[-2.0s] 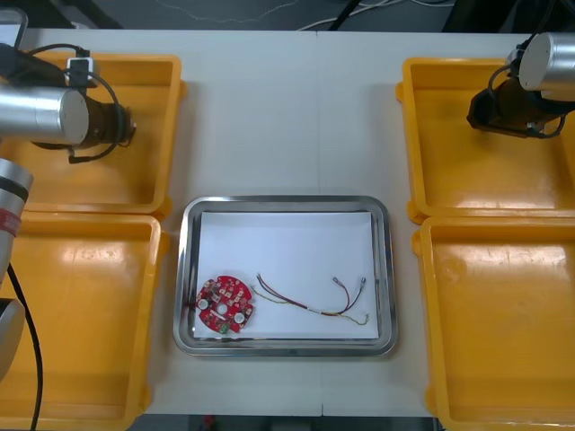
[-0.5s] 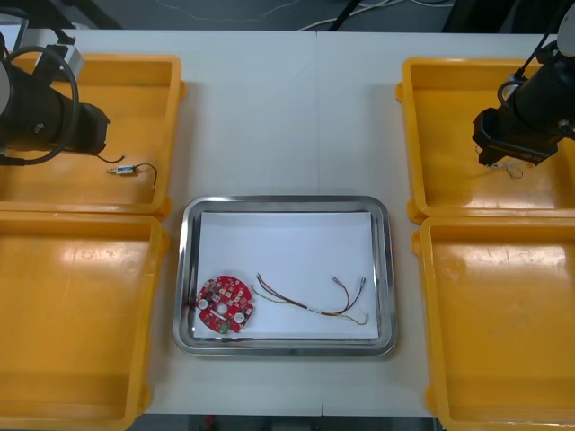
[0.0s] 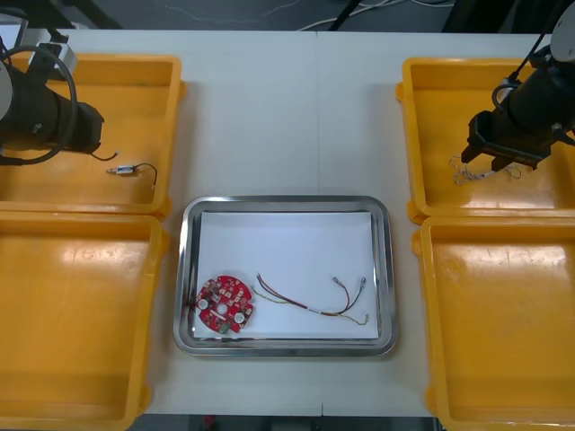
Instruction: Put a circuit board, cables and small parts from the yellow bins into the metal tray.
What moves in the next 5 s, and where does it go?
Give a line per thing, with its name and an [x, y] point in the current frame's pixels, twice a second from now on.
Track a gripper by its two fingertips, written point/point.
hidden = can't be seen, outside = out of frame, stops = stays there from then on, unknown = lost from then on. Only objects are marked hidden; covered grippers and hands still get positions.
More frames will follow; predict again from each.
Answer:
small silver solenoid with black wire: [93, 142] [92, 145] [110, 154] [149, 186] [179, 207] [206, 224] [219, 238] [219, 243] stops
twisted black and white cable: [489, 171] [489, 171] [489, 171] [489, 171] [489, 172] [489, 173] [488, 167] [492, 153] [491, 139] [474, 132] [458, 162]
robot's left gripper: [92, 138]/[84, 138] [91, 141]/[83, 140] [110, 146]/[101, 145] [146, 179]/[137, 178] [185, 204]/[176, 202] [204, 225]/[196, 224] [215, 235]/[207, 234] [216, 241]/[208, 239] [213, 240]/[206, 238] [215, 244]/[208, 243] [219, 247]/[212, 246]
robot's right gripper: [463, 161]/[489, 169] [470, 149]/[495, 163] [481, 151]/[499, 172] [485, 169]/[501, 191] [480, 169]/[496, 190] [478, 174]/[486, 184] [483, 177]/[483, 178] [493, 153]/[494, 153] [491, 138]/[492, 138] [484, 128]/[485, 128] [493, 156]/[493, 155]

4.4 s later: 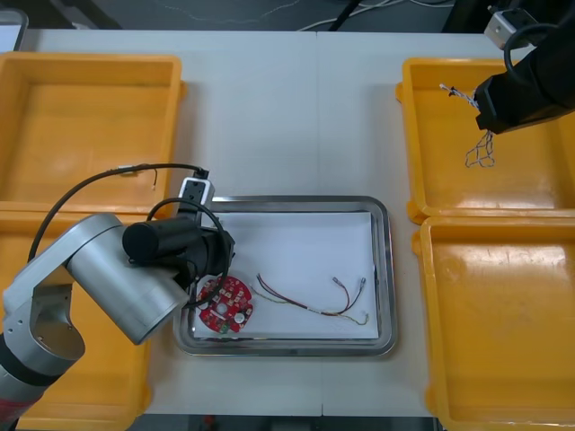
twisted black and white cable: [477, 126] [461, 156] [445, 186] [424, 209] [396, 221] [367, 233] [344, 233] [323, 238] [318, 241] stops
robot's left gripper: [215, 243]/[207, 242] [219, 246]/[211, 245] [220, 248]/[212, 247] [231, 251]/[204, 247] [225, 256]/[196, 252] [199, 224]/[168, 225] [138, 191]/[105, 197] [101, 173]/[69, 175] [100, 153]/[70, 154] [104, 153]/[77, 140] [114, 167]/[99, 144]
robot's right gripper: [480, 126]/[481, 126] [497, 151]/[498, 150] [464, 178]/[464, 177] [409, 220]/[409, 219] [388, 230]/[388, 229] [378, 230]/[378, 229] [349, 230]/[349, 229] [325, 233]/[325, 232] [318, 245]/[316, 229] [327, 247]/[326, 218] [341, 233]/[353, 206]

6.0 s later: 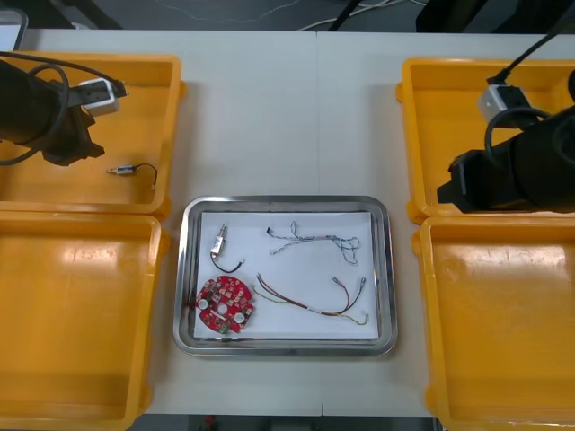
small silver solenoid with black wire: [132, 171] [132, 171] [132, 171] [132, 171] [132, 171] [132, 171] [133, 169] [132, 168] [129, 160] [122, 144] [114, 127]
robot's left gripper: [103, 152]/[94, 126] [107, 156]/[99, 130] [106, 161]/[98, 136] [117, 170]/[109, 145] [123, 175]/[115, 151] [132, 184]/[124, 161] [131, 176]/[129, 169] [134, 173]/[131, 166] [118, 173]/[115, 165] [92, 156]/[90, 148] [96, 141]/[92, 134]
robot's right gripper: [440, 199]/[473, 199] [527, 221]/[565, 226] [547, 238]/outside [554, 253]/outside [558, 263]/outside [545, 255]/outside stops

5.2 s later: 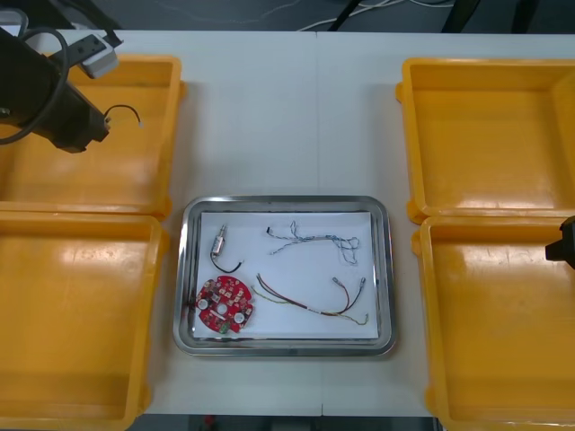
small silver solenoid with black wire: [111, 120] [140, 146] [168, 171] [192, 190] [211, 205] [230, 218] [242, 224] [247, 233] [247, 237] stops
robot's left gripper: [105, 136]/[98, 129] [143, 171]/[134, 167] [163, 192]/[154, 188] [191, 204]/[182, 200] [216, 223]/[207, 221] [228, 235]/[219, 233] [242, 236]/[233, 235] [249, 248]/[240, 246] [248, 250]/[240, 248] [249, 249]/[234, 246] [255, 250]/[229, 245]

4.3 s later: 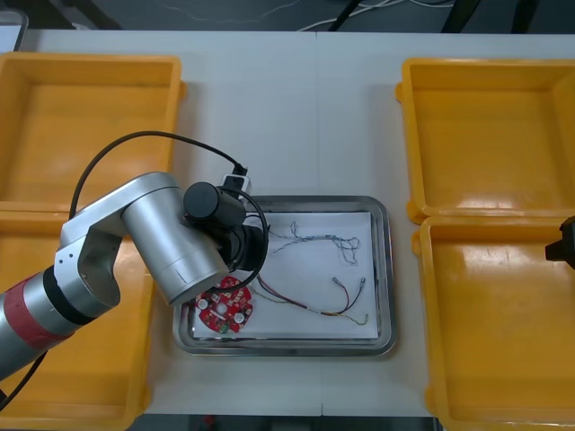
robot's left gripper: [246, 248]/[237, 247] [255, 250]/[228, 245] [260, 248]/[232, 242] [243, 228]/[214, 226] [180, 215]/[149, 216] [114, 195]/[80, 199] [88, 203]/[54, 204] [78, 209]/[44, 209] stops

